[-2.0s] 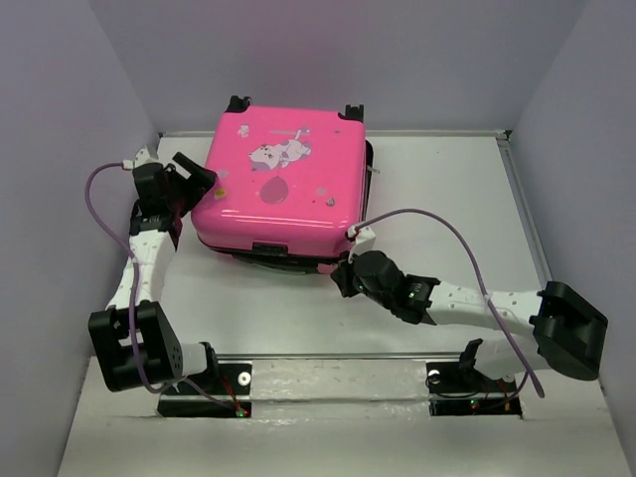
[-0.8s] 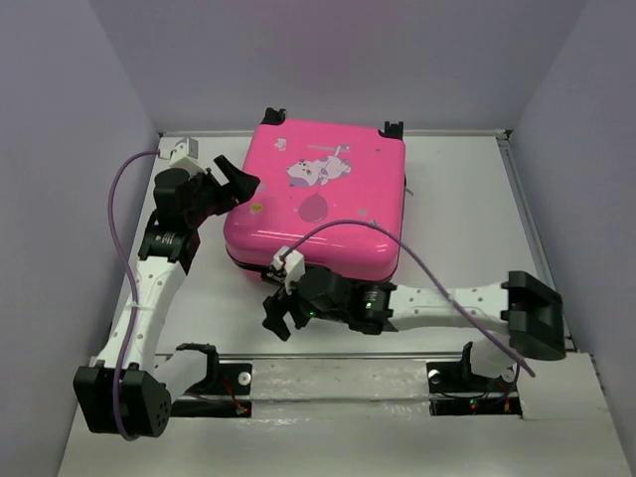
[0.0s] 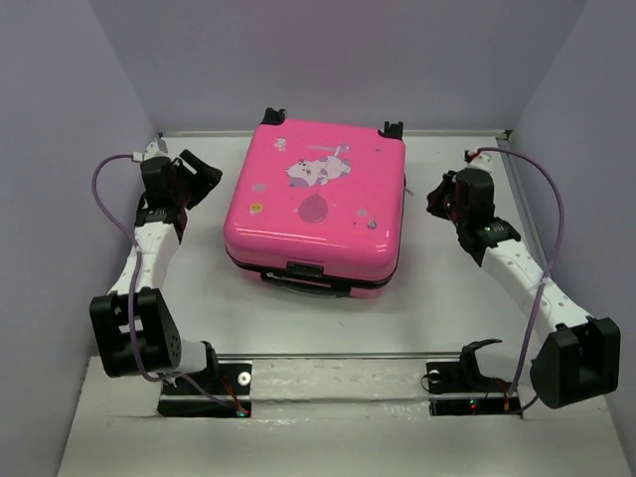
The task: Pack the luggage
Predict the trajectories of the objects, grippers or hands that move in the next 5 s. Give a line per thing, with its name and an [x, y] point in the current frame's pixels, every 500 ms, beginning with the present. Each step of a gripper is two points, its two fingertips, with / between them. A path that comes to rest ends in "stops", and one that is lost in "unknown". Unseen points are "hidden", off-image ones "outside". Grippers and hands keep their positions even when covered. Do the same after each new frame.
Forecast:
robot's left gripper: [203, 187]/[219, 172] [232, 229]/[237, 222] [249, 256]/[252, 253] [261, 268]/[266, 266] [257, 248]/[263, 246] [255, 232]/[259, 230] [280, 271]/[284, 270] [296, 282]/[300, 282] [296, 281]/[301, 280] [294, 284]/[300, 284] [298, 288]/[305, 288]
robot's right gripper: [429, 194]/[429, 194] [404, 211]/[404, 211] [382, 178]/[386, 179] [343, 117]/[362, 121] [355, 203]/[355, 203] [368, 275]/[375, 270] [358, 270]/[368, 263] [358, 266]/[365, 261] [354, 275]/[354, 275] [352, 284]/[367, 272] [352, 273]/[354, 272]

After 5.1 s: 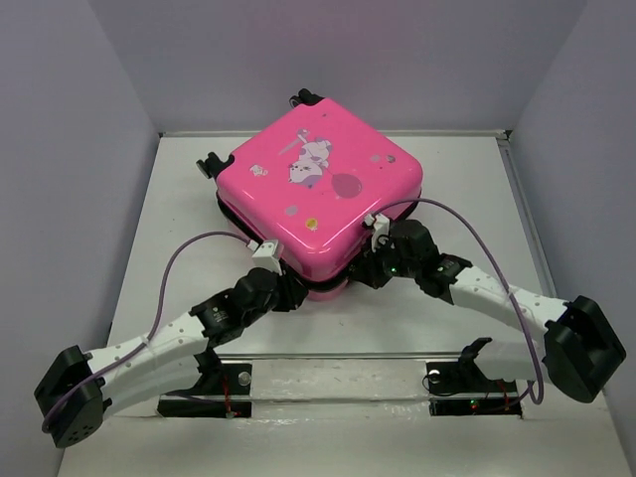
pink hard-shell suitcase: [319, 196] [323, 191] [327, 184] [327, 183] [327, 183] [329, 185] [314, 193] [292, 205] [290, 203] [299, 199] [308, 197]
robot's left gripper: [299, 288]/[307, 289] [307, 282]/[315, 283] [280, 264]/[310, 264] [217, 154]/[241, 137] [226, 152]/[245, 133] [235, 144]/[244, 131] [219, 163]/[226, 149] [184, 225]/[193, 212] [188, 218]/[196, 203] [197, 217]/[204, 203] [206, 219]/[213, 206]
robot's right gripper: [351, 275]/[351, 275] [328, 298]/[328, 298] [320, 283]/[320, 283] [320, 287]/[320, 287] [321, 290]/[321, 290] [322, 292]/[322, 292] [325, 298]/[325, 298] [340, 302]/[340, 302] [338, 290]/[338, 290] [290, 313]/[290, 313] [309, 319]/[323, 310]

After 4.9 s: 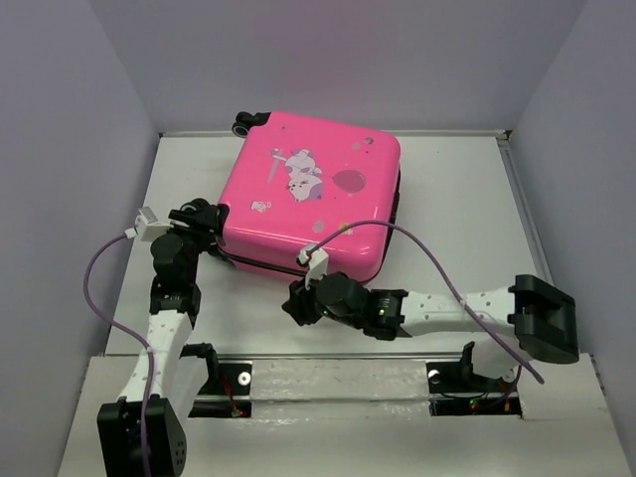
pink hard-shell suitcase: [308, 197] [308, 199] [313, 197] [316, 194] [318, 191] [330, 192] [342, 199] [339, 203] [344, 204] [349, 203] [313, 192]
robot's left gripper: [206, 219]/[214, 206] [206, 220]/[214, 207] [214, 221]/[222, 209] [220, 224]/[229, 212] [226, 225]/[235, 214] [241, 228]/[250, 218] [251, 232]/[262, 222] [246, 240]/[258, 231] [252, 238]/[264, 229] [257, 239]/[270, 232] [307, 277]/[322, 281]
robot's right gripper: [282, 302]/[292, 294] [344, 312]/[362, 306] [339, 283]/[354, 278] [352, 271]/[364, 268] [369, 259]/[369, 259] [307, 272]/[307, 272] [289, 276]/[289, 276] [248, 304]/[260, 288] [370, 199]/[403, 195] [397, 175]/[425, 179] [341, 123]/[359, 122]

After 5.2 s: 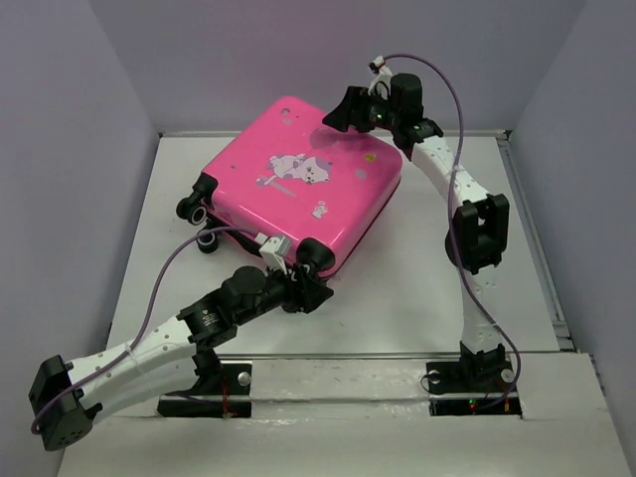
pink hard-shell suitcase: [299, 188] [299, 182] [299, 182] [299, 181] [299, 180] [305, 177] [314, 171] [317, 173] [320, 179] stops
robot's left gripper: [317, 284]/[331, 289] [322, 273]/[339, 277] [324, 270]/[340, 273] [324, 270]/[340, 273] [322, 268]/[339, 270] [343, 263]/[361, 265] [379, 244]/[398, 245] [366, 227]/[398, 236] [199, 201]/[234, 192] [210, 214]/[245, 211] [217, 215]/[240, 214]
robot's right gripper: [322, 122]/[340, 121] [358, 183]/[359, 183] [343, 281]/[354, 272] [328, 271]/[336, 263] [326, 268]/[327, 267] [335, 271]/[335, 271] [341, 246]/[341, 246] [347, 258]/[347, 258] [340, 271]/[340, 271] stops

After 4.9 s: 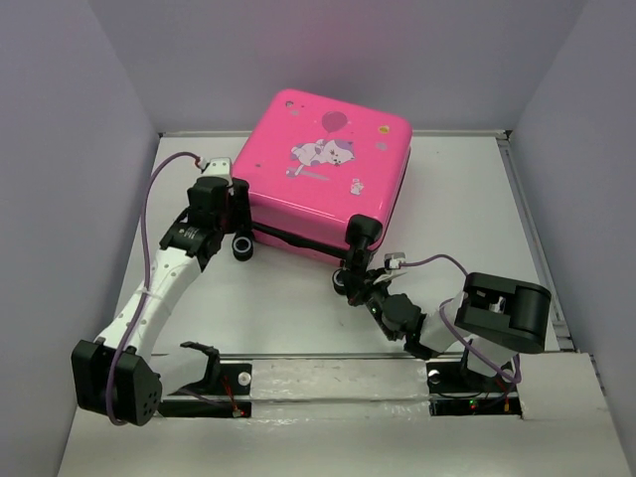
pink hard-shell suitcase: [320, 179] [320, 179] [356, 179] [360, 186] [359, 188] [359, 188] [359, 187] [360, 186] [340, 180] [326, 182] [326, 181]
robot's left gripper: [215, 216]/[244, 215] [218, 213]/[239, 213] [273, 219]/[291, 218] [274, 231]/[289, 229] [300, 230]/[300, 230] [264, 234]/[286, 234] [274, 245]/[303, 249] [282, 245]/[298, 247] [290, 253]/[307, 253] [309, 264]/[324, 262] [312, 261]/[328, 259]
robot's right gripper: [339, 271]/[339, 271] [341, 271]/[341, 271] [334, 258]/[334, 258] [255, 273]/[255, 273] [299, 281]/[324, 265] [409, 184]/[442, 191] [410, 177]/[442, 184] [409, 171]/[439, 177] [388, 152]/[413, 153] [370, 139]/[393, 136] [339, 249]/[339, 249]

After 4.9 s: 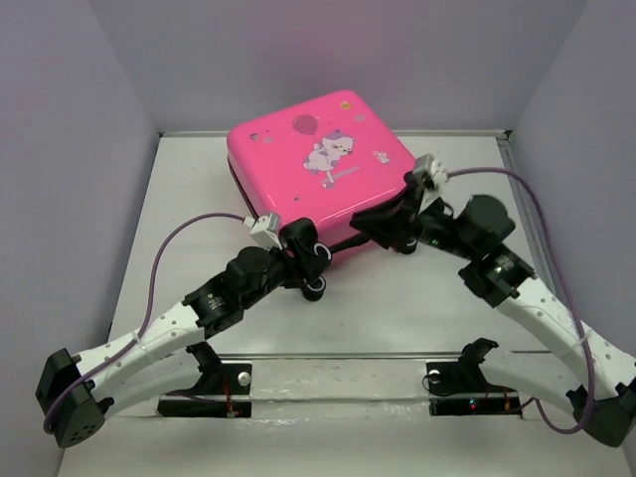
pink hard-shell suitcase: [326, 181] [327, 180] [327, 180] [327, 179] [328, 178] [330, 176] [331, 174] [329, 165] [321, 170] stops
robot's left gripper: [312, 261]/[328, 259] [315, 260]/[330, 257] [316, 260]/[331, 257] [317, 257]/[331, 253] [320, 255]/[334, 251] [323, 252]/[336, 248] [325, 249]/[338, 244] [322, 229]/[336, 222] [340, 229]/[343, 230] [272, 247]/[288, 243] [243, 269]/[254, 263]
robot's right gripper: [351, 211]/[353, 207] [317, 286]/[326, 277] [308, 271]/[320, 262] [302, 269]/[312, 262] [308, 263]/[320, 255] [310, 257]/[313, 256] [310, 258]/[310, 258] [286, 241]/[286, 241] [281, 293]/[292, 285] [284, 263]/[308, 250] [257, 241]/[290, 227]

